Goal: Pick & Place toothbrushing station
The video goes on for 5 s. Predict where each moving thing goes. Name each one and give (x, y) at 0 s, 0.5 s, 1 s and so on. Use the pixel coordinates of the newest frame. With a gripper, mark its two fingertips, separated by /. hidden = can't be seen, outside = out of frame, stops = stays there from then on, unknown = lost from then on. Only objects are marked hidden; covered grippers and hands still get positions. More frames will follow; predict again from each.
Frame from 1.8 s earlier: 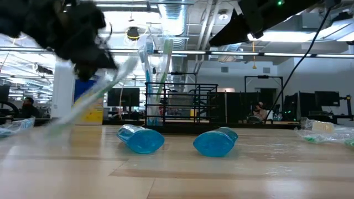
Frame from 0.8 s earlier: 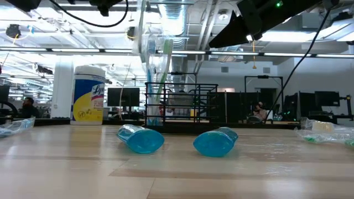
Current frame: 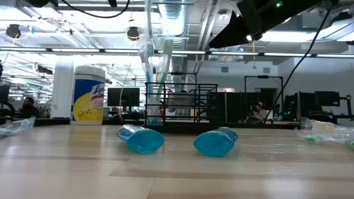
wrapped pale green toothbrush: (149, 17) (165, 41) (165, 42) (159, 68) (156, 84) (156, 88) (155, 91) stops
robot's left gripper: outside (164, 16)/(164, 16) (164, 17)/(164, 17) (154, 48)/(154, 48) (147, 60)/(147, 60) (148, 62)/(147, 54) (138, 34)/(136, 26) (102, 84)/(99, 78) (61, 114)/(56, 110) (46, 112)/(46, 106) (16, 119)/(22, 114)
robot's right gripper: (209, 46)/(214, 47) (210, 47)/(214, 48) (212, 51)/(216, 51) (211, 50)/(215, 50) (211, 50)/(215, 50) (211, 50)/(215, 50) (211, 50)/(215, 50) (212, 51)/(216, 52) (213, 54)/(216, 54) stops

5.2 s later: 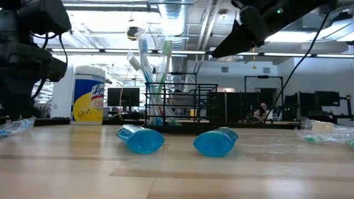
wrapped blue toothbrush: (10, 128) (9, 129) (28, 120) (47, 111) (70, 92) (112, 34) (132, 8) (141, 15) (154, 38) (158, 55) (160, 72)
robot's left gripper: (15, 119)/(21, 114) (16, 127)/(23, 124) (32, 128)/(38, 124) (64, 121)/(64, 121) (116, 64)/(116, 64) (126, 10)/(126, 10) outside (138, 3)/(138, 3) (149, 11)/(149, 11) (156, 24)/(156, 24) (159, 39)/(159, 39)

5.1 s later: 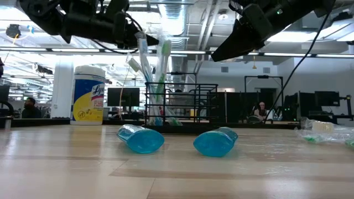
wrapped pale green toothbrush: (155, 92) (155, 92) (157, 98) (158, 99) stops
wrapped blue toothbrush: (160, 76) (159, 76) (164, 92) (164, 94) stops
robot's left gripper: (158, 42)/(158, 42) (154, 41)/(154, 41) (149, 66)/(149, 66) (143, 33)/(141, 28) (141, 28)/(139, 21) (135, 35)/(132, 29) (134, 36)/(131, 30) (133, 39)/(131, 33) stops
robot's right gripper: (212, 58)/(213, 60) (212, 58)/(213, 60) (212, 58)/(213, 60) (212, 58)/(213, 60) (209, 53)/(210, 56) (200, 43)/(202, 48) (182, 67)/(186, 69) (175, 44)/(178, 51) (158, 51)/(160, 57) (160, 52)/(162, 59) (166, 56)/(166, 62)

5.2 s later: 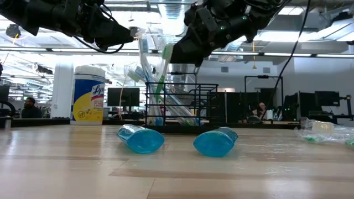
wrapped pale green toothbrush: (160, 99) (160, 99) (160, 99) (160, 99) (160, 99) (160, 99) (160, 99) (159, 95) (154, 87) (151, 84) (147, 75)
robot's left gripper: (133, 40)/(130, 34) (132, 43)/(129, 37) (124, 68)/(121, 62) (122, 70)/(120, 64) (129, 78)/(128, 73) (130, 77)/(128, 73) (129, 75)/(129, 75) (130, 71)/(130, 71) (125, 51)/(125, 51) (125, 49)/(125, 49) (118, 46)/(118, 46)
robot's right gripper: (166, 55)/(166, 61) (170, 58)/(169, 65) (166, 51)/(166, 59) (164, 48)/(164, 55) (163, 47)/(163, 54) (163, 47)/(163, 54) (163, 47)/(163, 53) (163, 46)/(163, 53) (163, 47)/(163, 53) (163, 46)/(162, 53) (161, 43)/(161, 50)

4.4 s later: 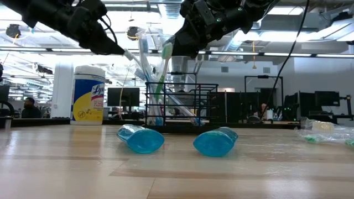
wrapped pale green toothbrush: (152, 86) (147, 76) (144, 73) (147, 81) (154, 88) (160, 97) (162, 99) stops
wrapped blue toothbrush: (168, 97) (168, 97) (168, 97) (168, 97) (169, 98) (171, 99) (178, 101) stops
robot's left gripper: (124, 53)/(124, 53) (117, 50)/(117, 50) (117, 38)/(117, 38) (121, 38)/(121, 38) (131, 51)/(131, 51) (134, 39)/(132, 37) (134, 38)/(132, 34) (131, 55)/(128, 51) (124, 70)/(123, 69) (122, 74)/(123, 74) (126, 72)/(126, 72)
robot's right gripper: (163, 46)/(162, 53) (162, 45)/(162, 51) (161, 43)/(161, 49) (160, 42)/(160, 48) (159, 40)/(159, 46) (159, 38)/(159, 45) (159, 37)/(159, 45) (163, 51)/(164, 56) (179, 68)/(180, 71) (173, 56)/(172, 62) (169, 75)/(170, 79)

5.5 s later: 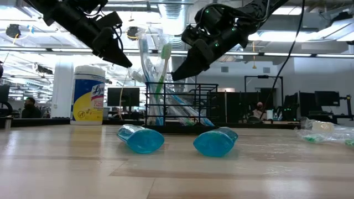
robot's left gripper: (129, 67)/(131, 66) (128, 68)/(130, 68) (129, 68)/(130, 67) (130, 67)/(130, 67) (128, 69)/(129, 69) (128, 69)/(129, 69) (128, 70)/(128, 69) (127, 70)/(128, 70) (127, 72)/(128, 71) (132, 82)/(130, 79) (135, 71)/(132, 66)
robot's right gripper: (172, 77)/(172, 79) (171, 75)/(170, 78) (164, 66)/(161, 74) (151, 72)/(149, 79) (155, 75)/(154, 79) (156, 76)/(154, 82) (155, 79)/(155, 81) (152, 73)/(152, 73) (150, 68)/(149, 72) stops

